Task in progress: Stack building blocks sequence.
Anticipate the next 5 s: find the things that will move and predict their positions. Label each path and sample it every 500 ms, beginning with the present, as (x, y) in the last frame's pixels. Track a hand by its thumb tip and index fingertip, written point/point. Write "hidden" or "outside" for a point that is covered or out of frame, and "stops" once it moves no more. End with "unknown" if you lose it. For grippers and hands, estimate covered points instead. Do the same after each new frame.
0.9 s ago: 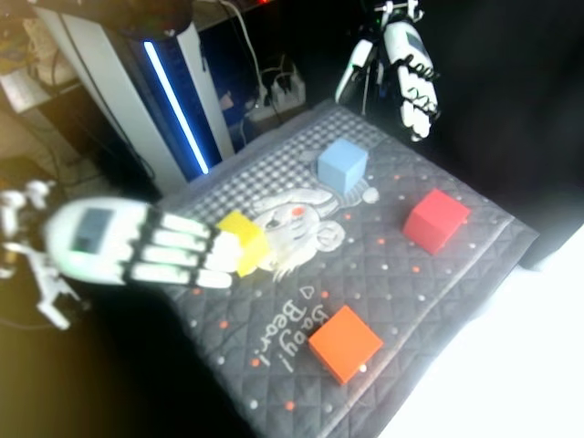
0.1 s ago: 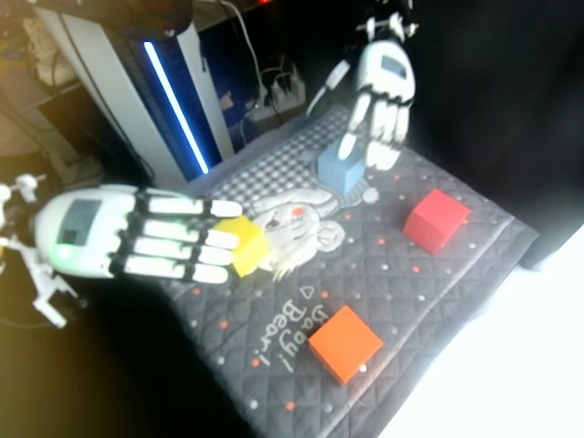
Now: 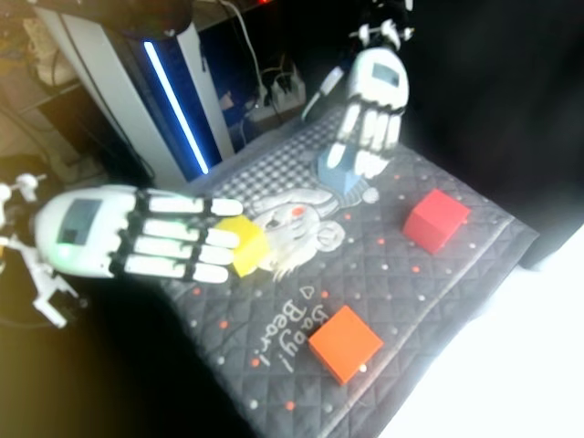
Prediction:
light blue cube: (342, 165) (342, 165) (349, 161) (396, 165) (442, 170) (447, 185) (450, 191) (452, 193) (451, 194) (444, 196) (445, 196)
left robot hand: (194, 200)/(240, 208) (194, 199)/(241, 207) (190, 203)/(239, 217) (193, 206)/(242, 219) (197, 210)/(245, 220) stops
right robot hand: (303, 120)/(330, 166) (320, 144)/(333, 192) (328, 148)/(341, 179) (369, 153)/(398, 185) (411, 159)/(455, 191) (416, 174)/(461, 207) (418, 180)/(463, 214) (419, 182)/(471, 220) (417, 184)/(480, 229) (401, 179)/(484, 231) (387, 159)/(485, 201)

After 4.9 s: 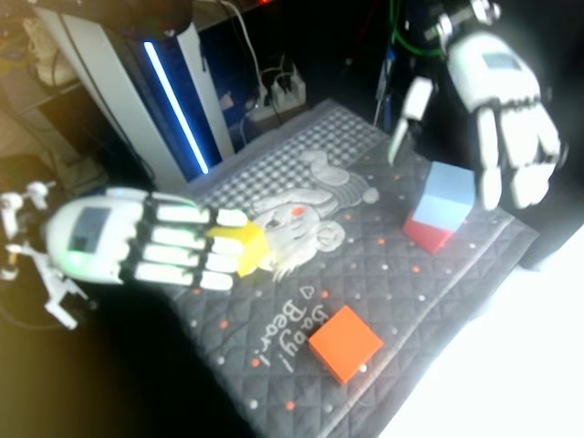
yellow cube: (240, 243) (240, 243) (240, 244) (241, 247) (237, 253) (288, 277) (339, 313) (350, 325) (356, 332) stops
left robot hand: (196, 208)/(245, 219) (206, 214)/(260, 219) (216, 219)/(275, 220) (224, 224)/(275, 230) (223, 228)/(266, 236) (264, 248)/(315, 245) (311, 288)/(369, 289) (321, 300)/(387, 309) (327, 306)/(399, 319) (326, 300)/(428, 313) (326, 285)/(445, 300)
right robot hand: (391, 163)/(490, 207) (372, 143)/(466, 177) (354, 122)/(442, 147) (339, 107)/(422, 122) (342, 107)/(421, 122) (341, 109)/(417, 124) (343, 110)/(419, 128) (341, 112)/(414, 130) stops

